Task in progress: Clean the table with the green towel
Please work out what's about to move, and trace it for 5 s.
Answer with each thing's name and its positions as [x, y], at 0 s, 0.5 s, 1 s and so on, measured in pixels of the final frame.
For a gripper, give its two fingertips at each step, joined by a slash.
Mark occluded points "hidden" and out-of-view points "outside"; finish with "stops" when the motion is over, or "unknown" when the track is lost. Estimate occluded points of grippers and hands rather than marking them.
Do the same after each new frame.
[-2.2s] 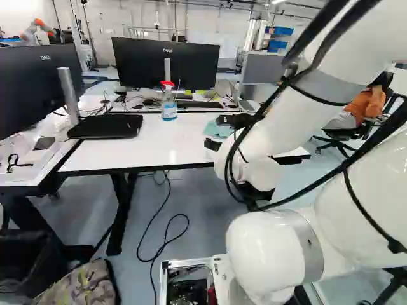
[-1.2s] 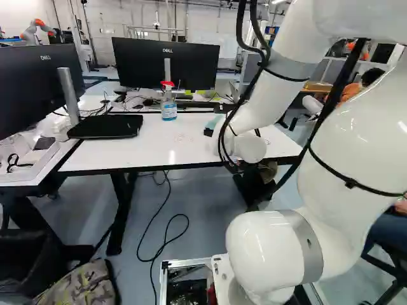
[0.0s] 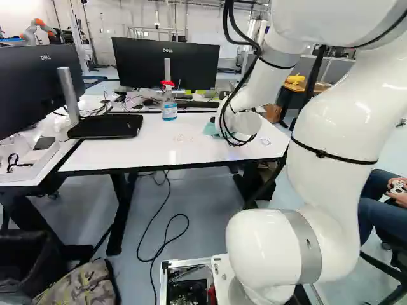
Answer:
green towel: [219, 129] [219, 129] [219, 129] [219, 129] [220, 129] [220, 129] [217, 126] [211, 124] [204, 124] [196, 126] [190, 130]
robot's right gripper: [215, 120]/[238, 121] [217, 123]/[239, 124] [215, 124]/[236, 126] [211, 126]/[231, 127] [213, 126]/[228, 127] [218, 127]/[222, 127] [217, 123]/[221, 124] [210, 118]/[214, 118] [202, 118]/[206, 118] [194, 118]/[198, 118] [185, 122]/[189, 122]

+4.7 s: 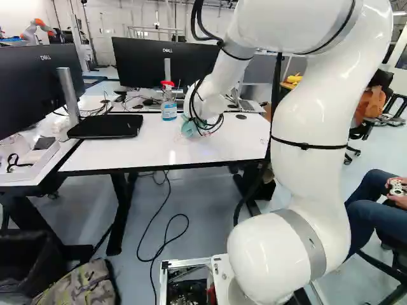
green towel: [193, 127] [187, 131] [183, 134] [183, 135] [183, 135] [180, 136] [177, 138] [173, 140] [175, 144] [183, 145] [191, 146]
robot's right gripper: [190, 119]/[194, 119] [183, 124]/[187, 124] [182, 129]/[186, 129] [182, 132]/[186, 131] [182, 132]/[187, 131] [181, 132]/[186, 131] [174, 132]/[178, 131] [170, 136]/[175, 135] [171, 141]/[176, 140] [179, 142]/[184, 141] [189, 142]/[194, 141]

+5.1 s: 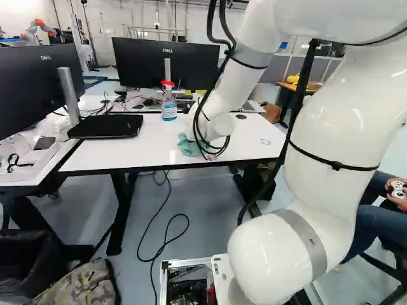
green towel: [193, 145] [194, 140] [187, 138] [178, 139] [173, 142] [174, 145] [181, 144] [187, 142] [189, 142] [187, 143] [185, 145]
robot's right gripper: [191, 141]/[195, 141] [192, 137]/[196, 136] [185, 134]/[189, 133] [176, 134]/[180, 133] [169, 138]/[174, 137] [170, 141]/[175, 140] [180, 141]/[184, 140] [188, 137]/[193, 137] [187, 135]/[191, 134] [184, 137]/[189, 137] [181, 141]/[186, 140]

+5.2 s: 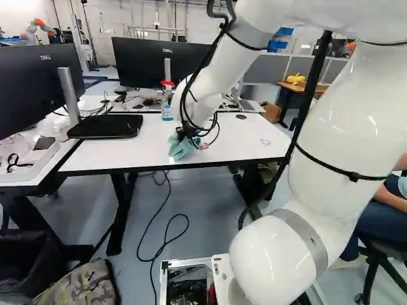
green towel: [184, 146] [185, 151] [187, 152] [192, 147] [200, 138] [209, 134] [218, 132] [227, 130] [236, 130] [244, 134] [250, 138]
robot's right gripper: [180, 142]/[185, 142] [181, 148]/[186, 147] [182, 152]/[188, 151] [189, 143]/[194, 142] [197, 133]/[202, 133] [206, 129]/[211, 129] [215, 128]/[220, 128] [225, 125]/[230, 125] [234, 124]/[239, 125] [243, 128]/[248, 129] [250, 134]/[255, 135]

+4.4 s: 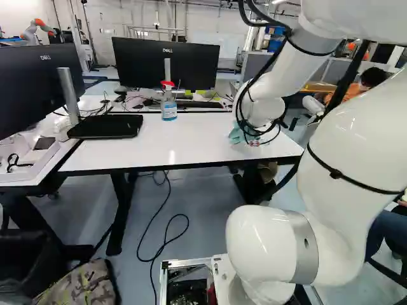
green towel: [242, 133] [249, 137] [254, 141] [254, 141] [254, 143] [253, 142] [256, 141] [259, 143] [262, 144] [261, 145] [256, 141]
robot's right gripper: [241, 127]/[246, 128] [249, 133]/[254, 134] [253, 135]/[258, 136] [252, 138]/[257, 139] [252, 141]/[257, 142] [251, 140]/[256, 141] [254, 139]/[258, 140] [261, 138]/[266, 139] [265, 142]/[270, 143] [259, 143]/[264, 144] [254, 139]/[258, 140]

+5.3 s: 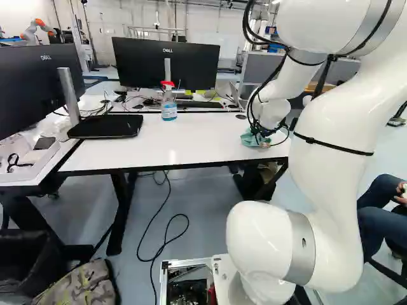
green towel: [255, 138] [262, 141] [263, 143] [257, 143] [254, 143] [253, 143] [252, 144] [250, 141] [246, 136] [244, 129] [238, 124]
robot's right gripper: [254, 137]/[259, 138] [263, 138]/[267, 139] [263, 141]/[268, 143] [255, 141]/[260, 143] [253, 139]/[257, 140] [253, 138]/[258, 139] [251, 140]/[257, 141] [247, 139]/[252, 140] [243, 136]/[248, 137] [240, 128]/[245, 129] [236, 124]/[241, 124]

